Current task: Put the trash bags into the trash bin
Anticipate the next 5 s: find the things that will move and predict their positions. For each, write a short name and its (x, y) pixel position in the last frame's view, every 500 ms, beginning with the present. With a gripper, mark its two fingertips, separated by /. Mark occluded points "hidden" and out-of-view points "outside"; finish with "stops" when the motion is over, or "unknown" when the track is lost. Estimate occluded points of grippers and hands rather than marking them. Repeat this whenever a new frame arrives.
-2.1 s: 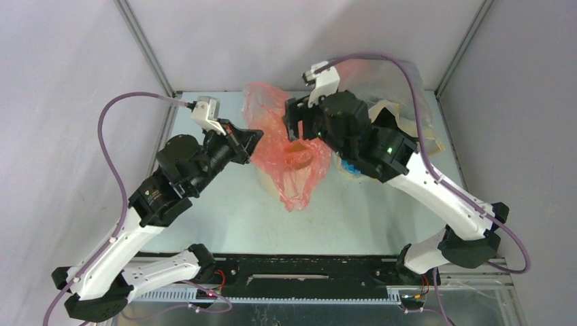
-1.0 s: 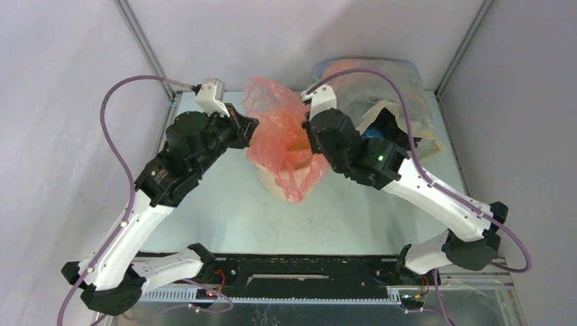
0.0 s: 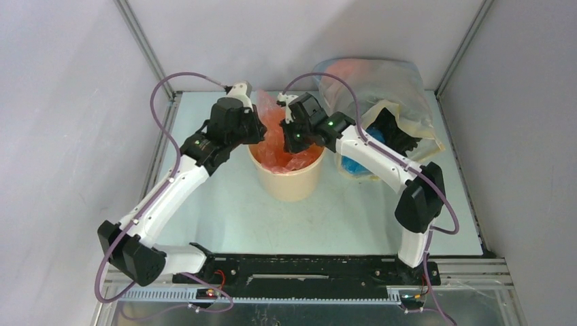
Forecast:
red plastic trash bag: (284, 138) (280, 138) (278, 148) stops
robot's left gripper: (265, 128)/(265, 128) (241, 122)/(241, 122) (233, 136)/(233, 136) (227, 140)/(227, 140) (229, 143)/(229, 143) (230, 143)/(230, 143) (230, 143)/(230, 143) (230, 143)/(230, 143) (229, 143)/(229, 143) (227, 145)/(227, 145) (228, 148)/(228, 148)
robot's right gripper: (285, 150)/(285, 150) (307, 128)/(307, 128) (322, 138)/(332, 134) (339, 142)/(361, 137) (315, 153)/(340, 144) (311, 152)/(337, 155) (306, 140)/(327, 148) (302, 138)/(320, 147) (313, 153)/(313, 153) (330, 159)/(332, 159) (293, 164)/(314, 160)

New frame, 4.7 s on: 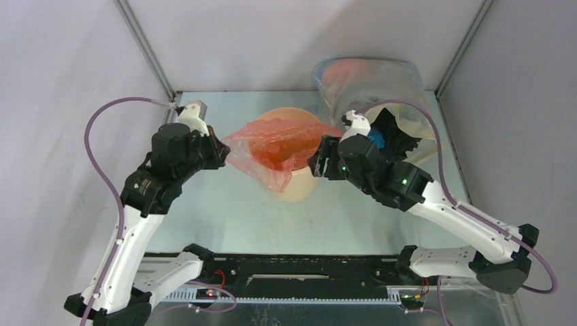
robot's left gripper: (228, 148)/(228, 148) (229, 148)/(229, 148) (227, 148)/(227, 148) (229, 160)/(229, 160) (229, 152)/(229, 152) (232, 149)/(232, 149) stops
robot's right gripper: (308, 160)/(326, 161) (280, 159)/(302, 155) (293, 160)/(293, 160) (309, 186)/(309, 186) (326, 183)/(326, 183) (329, 171)/(347, 166) (329, 143)/(334, 142) (325, 141)/(337, 137) (329, 141)/(340, 136) (321, 136)/(331, 132) (337, 126)/(337, 126)

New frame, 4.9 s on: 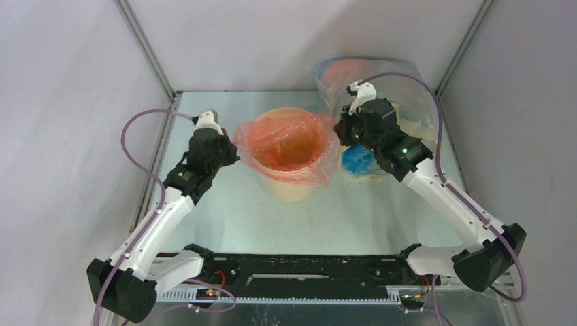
robot's left gripper: (235, 147)/(235, 147) (243, 144)/(243, 144) (249, 136)/(249, 136) (255, 131)/(255, 131) (262, 134)/(262, 134) (263, 136)/(263, 136) (261, 137)/(261, 137) stops
robot's right gripper: (335, 127)/(335, 127) (339, 123)/(339, 123) (325, 125)/(325, 125) (325, 148)/(325, 148) (335, 141)/(348, 137) (301, 151)/(313, 130) (288, 140)/(291, 130) (296, 112)/(296, 112) (297, 95)/(297, 95) (309, 108)/(309, 108) (317, 111)/(325, 109)

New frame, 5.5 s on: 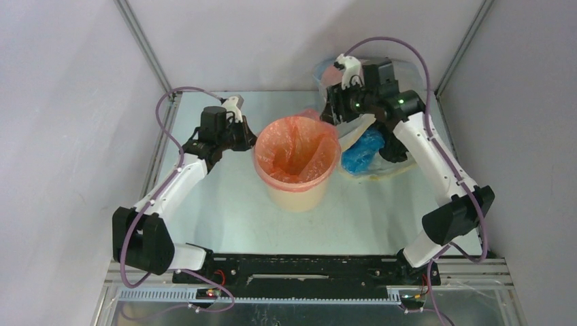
red plastic trash bag: (297, 152) (297, 152) (297, 152) (298, 151) (298, 151) (298, 151) (296, 155) (288, 156) (283, 156) stops
cream trash bin: (296, 163) (296, 163) (296, 163) (296, 163) (296, 163) (296, 163) (296, 163) (289, 162) (283, 162) stops
robot's left gripper: (258, 140)/(258, 140) (257, 139)/(257, 139) (257, 139)/(257, 139) (257, 140)/(257, 140) (256, 141)/(256, 141) (256, 141)/(256, 141) (257, 144)/(257, 144) (250, 143)/(250, 143) (242, 146)/(242, 146) (231, 146)/(239, 144) (218, 154)/(228, 149)
robot's right gripper: (321, 117)/(333, 112) (325, 126)/(333, 121) (320, 132)/(332, 126) (331, 135)/(342, 129) (334, 133)/(340, 130) (340, 140)/(340, 140) (334, 159)/(334, 159) (324, 159)/(324, 159) (320, 159)/(320, 159) (326, 150)/(333, 149) (314, 121)/(314, 121)

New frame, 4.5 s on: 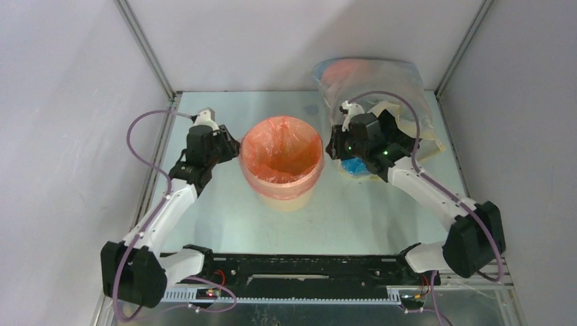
robot's left gripper: (230, 146)/(238, 143) (219, 155)/(228, 150) (240, 171)/(247, 167) (242, 174)/(248, 171) (245, 181)/(250, 177) (247, 183)/(252, 180) (242, 183)/(252, 178) (252, 191)/(258, 189) (254, 195)/(262, 193) (269, 200)/(276, 195) (271, 198)/(275, 191)
robot's right gripper: (327, 149)/(334, 147) (310, 121)/(310, 121) (281, 158)/(281, 158) (283, 169)/(283, 169) (287, 180)/(287, 180) (289, 189)/(289, 189) stops

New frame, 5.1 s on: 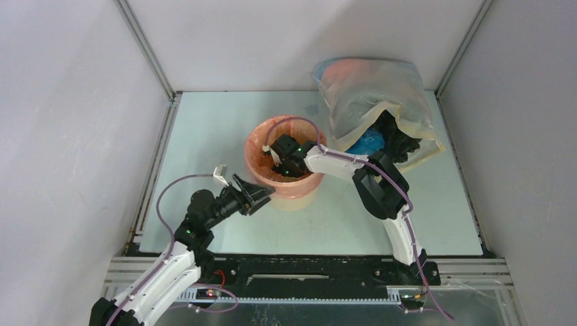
robot's left gripper: (270, 197)/(274, 189) (268, 208)/(275, 198) (263, 211)/(272, 201) (254, 208)/(264, 199) (251, 206)/(263, 197) (252, 205)/(265, 195) (250, 204)/(263, 196) (251, 204)/(265, 198) (251, 203)/(266, 198) (250, 196)/(265, 191) (220, 185)/(238, 176)
robot's right gripper: (289, 190)/(289, 190) (288, 189)/(288, 189) (289, 189)/(289, 189) (290, 176)/(290, 176) (306, 159)/(306, 159) (277, 187)/(277, 187) (286, 168)/(291, 164) (310, 178)/(333, 158) (311, 201)/(332, 186) (303, 187)/(325, 175) (344, 163)/(371, 161)

